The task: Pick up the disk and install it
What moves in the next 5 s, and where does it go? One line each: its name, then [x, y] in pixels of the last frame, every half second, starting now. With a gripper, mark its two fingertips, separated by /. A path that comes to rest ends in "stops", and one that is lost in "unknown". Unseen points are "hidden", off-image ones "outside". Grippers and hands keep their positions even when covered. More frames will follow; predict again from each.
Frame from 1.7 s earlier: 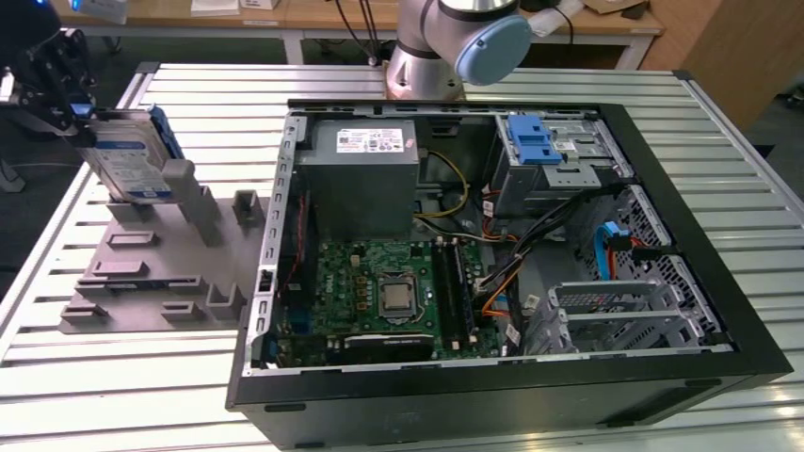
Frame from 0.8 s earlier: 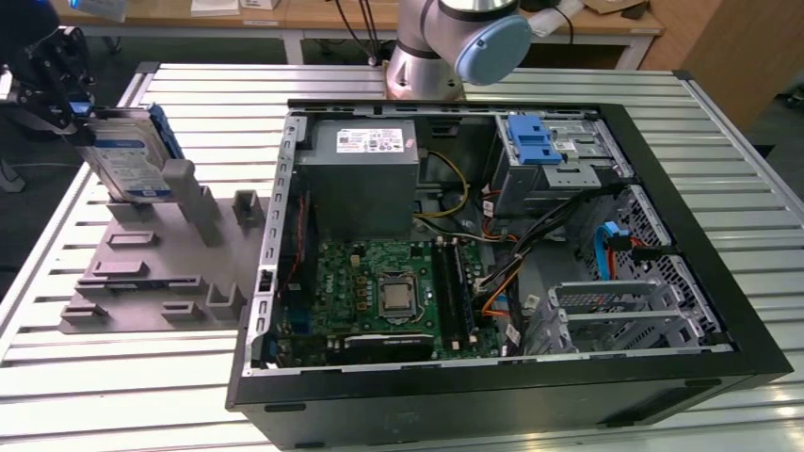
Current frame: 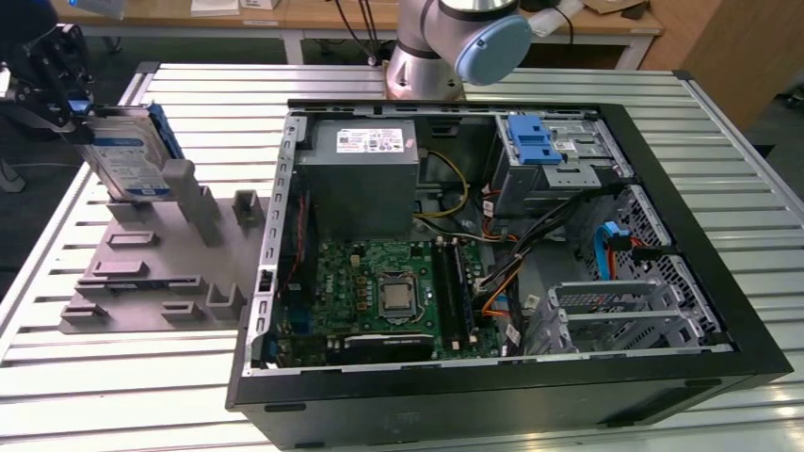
black robot gripper: [87, 142]/[95, 123] [85, 141]/[94, 122] [85, 141]/[94, 122] [84, 138]/[93, 119] [82, 136]/[91, 117] [81, 134]/[90, 116] [80, 133]/[89, 114] stops

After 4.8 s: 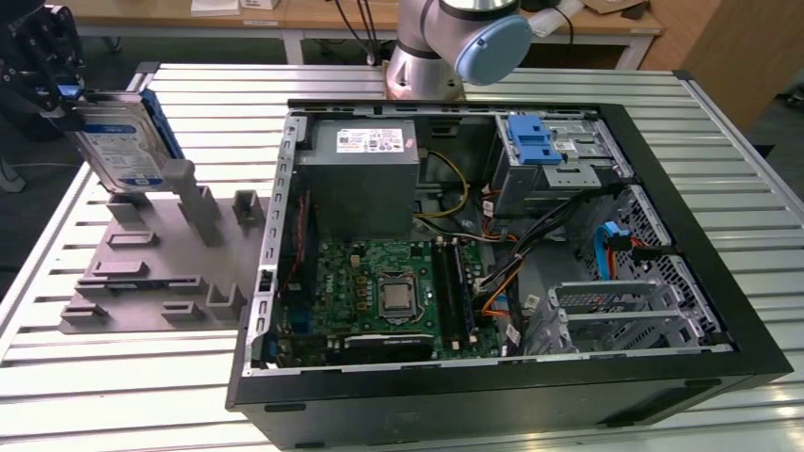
hard drive in blue caddy: [127, 144] [127, 144] [126, 143] [125, 141] [124, 139] [123, 136] [122, 134] [121, 132] stops
black robot gripper: [77, 128]/[85, 109] [76, 127]/[85, 108] [75, 126]/[84, 107] [73, 124]/[83, 105] [72, 121]/[82, 102] [70, 119]/[80, 100] [69, 116]/[79, 97] [67, 114]/[77, 95] [65, 112]/[75, 93] stops

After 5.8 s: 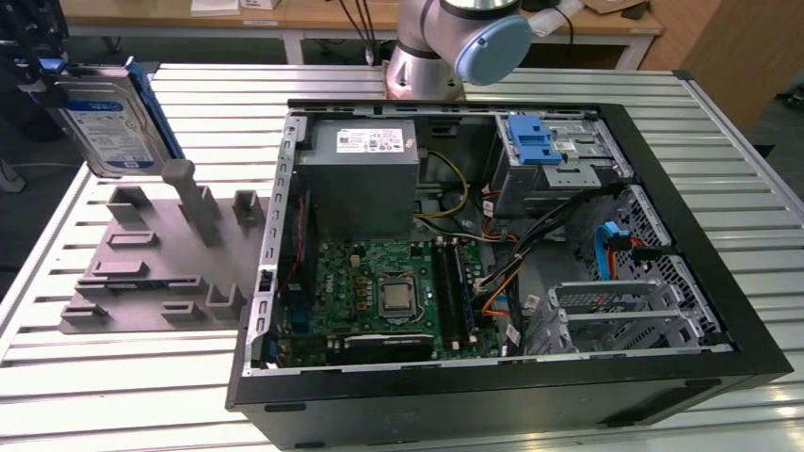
black robot gripper: [60, 105]/[70, 87] [59, 103]/[69, 84] [58, 101]/[68, 82] [57, 99]/[67, 80] [56, 97]/[66, 79] [55, 96]/[65, 77] [54, 95]/[64, 77] stops

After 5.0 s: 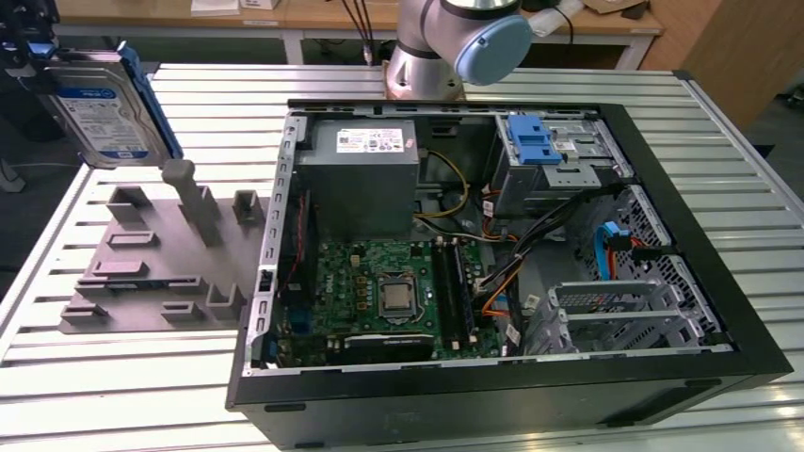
hard drive in blue caddy: [112, 112] [111, 110] [110, 108] [109, 107] [109, 107] [107, 104] [104, 99] [100, 93] [97, 87] [94, 82] [91, 77]
black robot gripper: [50, 92]/[60, 73] [49, 90]/[59, 71] [48, 88]/[59, 69] [46, 87]/[58, 68] [46, 87]/[58, 68] [43, 82]/[55, 63] [39, 77]/[51, 58] [34, 70]/[46, 51] [30, 63]/[42, 44] [25, 57]/[37, 38] [21, 51]/[34, 32]

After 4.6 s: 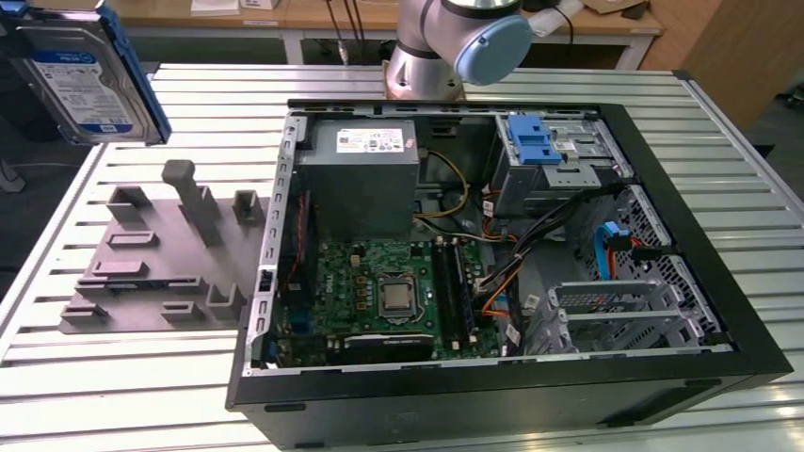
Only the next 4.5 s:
hard drive in blue caddy: [93, 80] [91, 76] [88, 71] [85, 65] [81, 59] [77, 53] [74, 45] [69, 38] [66, 33] [66, 32]
black robot gripper: [24, 55]/[36, 36] [21, 50]/[33, 31] [16, 43]/[28, 24] [10, 36]/[23, 17] [5, 28]/[19, 10] [0, 21]/[14, 4] outside outside outside outside

